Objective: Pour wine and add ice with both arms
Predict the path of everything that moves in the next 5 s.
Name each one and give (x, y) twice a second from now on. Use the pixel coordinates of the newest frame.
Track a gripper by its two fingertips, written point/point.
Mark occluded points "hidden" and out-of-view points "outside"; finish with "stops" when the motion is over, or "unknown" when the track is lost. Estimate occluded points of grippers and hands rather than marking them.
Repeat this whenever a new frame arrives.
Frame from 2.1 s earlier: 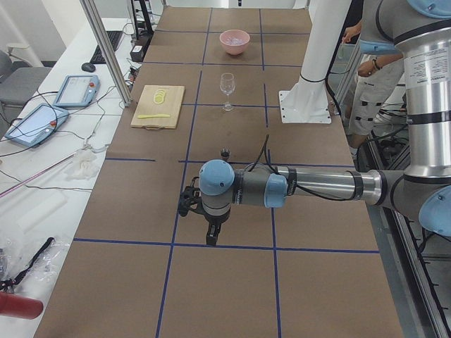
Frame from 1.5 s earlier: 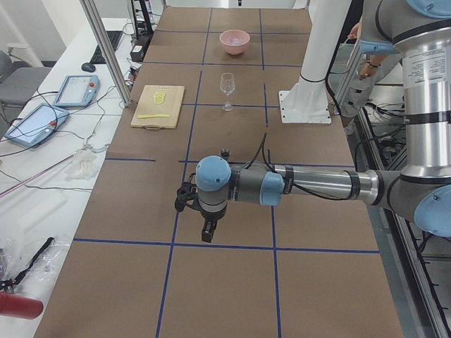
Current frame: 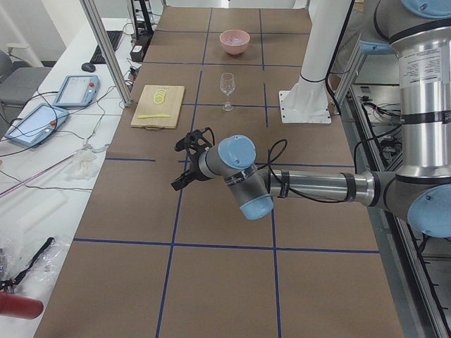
robot's left gripper: (175, 185)/(194, 170) (181, 160)/(196, 145) (195, 152)/(205, 137) (211, 152)/(218, 138) (219, 159)/(224, 145) (220, 164)/(225, 151) (219, 165)/(223, 155) (220, 165)/(223, 158) (222, 165)/(224, 159) (222, 162)/(224, 159) (222, 157)/(224, 154)

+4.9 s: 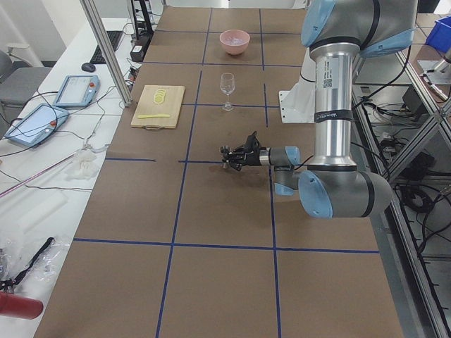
steel jigger: (225, 156) (225, 137) (225, 118) (225, 101) (225, 89) (223, 84) (221, 81) (220, 78) (219, 76) stops
robot's left gripper: (222, 160)/(224, 157) (221, 141)/(223, 139) (222, 122)/(224, 120) (222, 101)/(224, 99) (222, 90)/(224, 89) (220, 85)/(222, 86) (218, 82)/(219, 84) (217, 78)/(218, 81) (216, 75)/(216, 79) (216, 73)/(217, 76) (215, 69)/(216, 73)

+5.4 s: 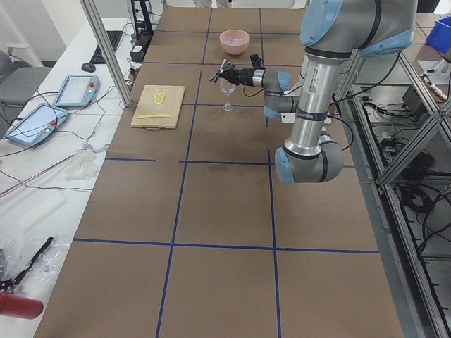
steel jigger: (219, 73) (225, 101) (228, 125) (227, 140) (225, 151) (224, 156) stops
robot's left gripper: (217, 74)/(218, 76) (220, 96)/(223, 97) (225, 125)/(228, 124) (224, 144)/(227, 141) (222, 156)/(224, 153) (219, 159)/(221, 156) (219, 159)/(221, 156) (221, 161)/(223, 158) (221, 162)/(225, 156) (220, 162)/(228, 149) (217, 152)/(224, 138)

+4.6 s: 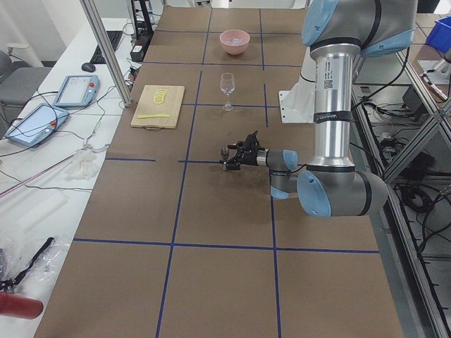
robot's left gripper: (220, 161)/(228, 148) (216, 151)/(223, 136) (205, 151)/(214, 138) (180, 168)/(192, 156) (174, 199)/(187, 185) (189, 232)/(199, 211) (204, 247)/(208, 221) (210, 245)/(213, 219) (207, 240)/(210, 215) stops
robot's right gripper: (231, 5)/outside (231, 5)/outside (231, 5)/outside (230, 5)/outside (231, 5)/outside (230, 5)/outside (230, 4)/outside (227, 9)/(227, 4) (228, 27)/(228, 22) (232, 39)/(233, 34) (236, 43)/(236, 38)

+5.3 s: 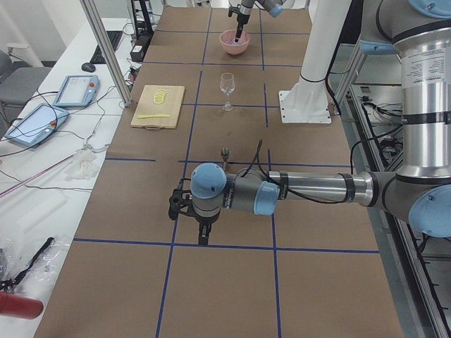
clear ice cube: (236, 42) (236, 42) (234, 42) (231, 43) (224, 47) (225, 54) (227, 62) (229, 70) (229, 77) (228, 84) (228, 89)
robot's left gripper: (204, 239)/(208, 214) (204, 240)/(208, 214) (205, 240)/(209, 214) (204, 240)/(208, 214) (204, 239)/(208, 214) (204, 239)/(208, 214) (205, 240)/(209, 214) (205, 240)/(209, 215) (206, 241)/(210, 215) (207, 243)/(210, 218) (212, 255)/(215, 229)
robot's right gripper: (237, 45)/(237, 40) (236, 44)/(237, 42) (235, 44)/(235, 43) (231, 45)/(230, 44) (224, 50)/(224, 48) (226, 57)/(227, 55) (229, 69)/(229, 67) (229, 73)/(230, 71) (229, 74)/(230, 70) (228, 73)/(230, 64) (220, 54)/(220, 46)

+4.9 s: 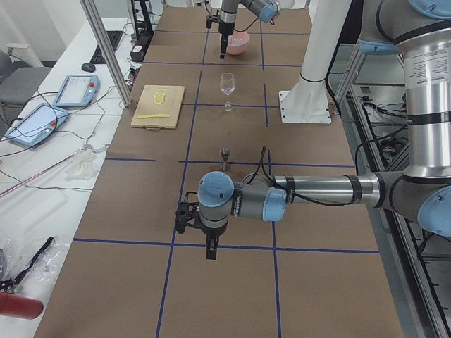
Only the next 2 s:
robot's left gripper: (211, 253)/(214, 228) (211, 252)/(214, 226) (212, 247)/(217, 222) (219, 246)/(223, 221) (219, 244)/(223, 219)
robot's right gripper: (222, 61)/(223, 53) (217, 37)/(214, 29) (224, 17)/(222, 11) (234, 10)/(234, 4) (236, 10)/(236, 5)

